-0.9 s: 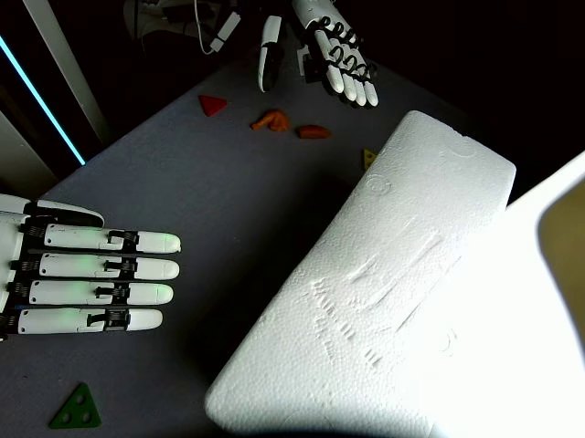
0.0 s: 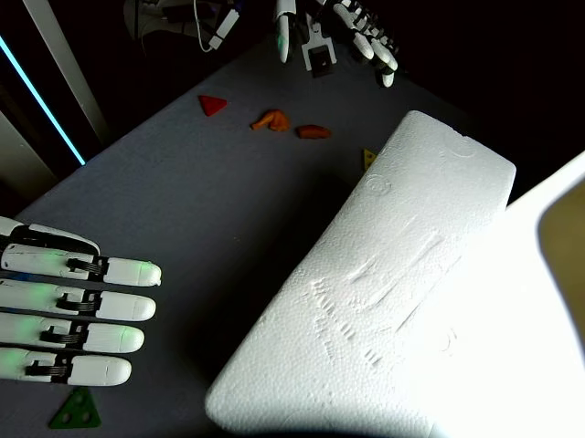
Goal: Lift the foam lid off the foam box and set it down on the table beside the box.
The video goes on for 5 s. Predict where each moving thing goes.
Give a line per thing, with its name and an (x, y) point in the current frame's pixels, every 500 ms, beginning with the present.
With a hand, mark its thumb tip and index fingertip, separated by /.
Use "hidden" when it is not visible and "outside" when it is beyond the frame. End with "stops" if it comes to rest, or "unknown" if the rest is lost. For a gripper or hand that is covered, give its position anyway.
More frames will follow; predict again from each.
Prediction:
white foam lid: (386, 303) (386, 303) (386, 303) (386, 303) (386, 303) (386, 303) (386, 303) (388, 304) (390, 304) (393, 298) (399, 290)
left robot hand: (99, 250)/(161, 275) (109, 278)/(157, 353) (146, 322)/(200, 430) (186, 355)/(230, 436) (191, 375)/(239, 436) (208, 367)/(253, 436) (223, 361)/(266, 436) (231, 365)/(271, 436) (234, 367)/(270, 436) (234, 358)/(266, 436) (235, 344)/(265, 436)
right robot hand: (283, 61)/(371, 58) (322, 71)/(404, 78) (348, 89)/(419, 89) (363, 110)/(435, 111) (366, 127)/(468, 122) (369, 139)/(476, 135) (369, 149)/(471, 141) (374, 152)/(470, 141) (379, 151)/(471, 139) (383, 141)/(474, 125) (388, 125)/(481, 103)

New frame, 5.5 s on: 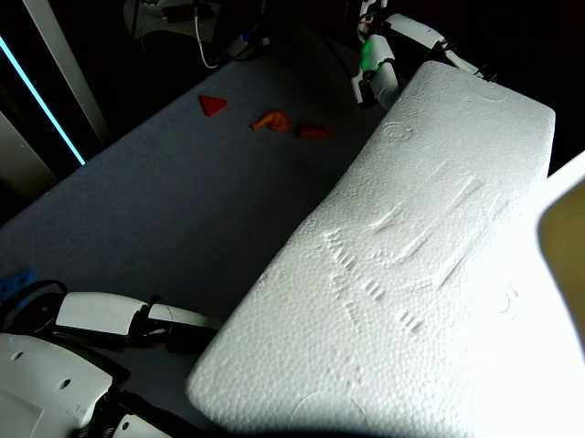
white foam lid: (405, 282) (390, 267) (365, 244) (326, 214) (291, 203) (261, 214) (231, 226) (216, 229) (222, 238) (224, 244) (224, 246)
left robot hand: (236, 332)/(263, 436) (208, 310)/(258, 436) (172, 288)/(243, 420) (132, 264)/(211, 371) (107, 253)/(177, 340) (88, 257)/(149, 341) (70, 261)/(122, 342) (67, 266)/(117, 340) (75, 273)/(124, 349) (73, 270)/(122, 348) (70, 266)/(119, 346)
right robot hand: (393, 110)/(488, 83) (386, 97)/(482, 72) (374, 76)/(467, 51) (353, 51)/(443, 28) (330, 49)/(417, 34) (305, 61)/(384, 54) (280, 73)/(350, 74) (267, 78)/(333, 85) (266, 91)/(334, 116) (272, 88)/(349, 112) (276, 84)/(359, 103)

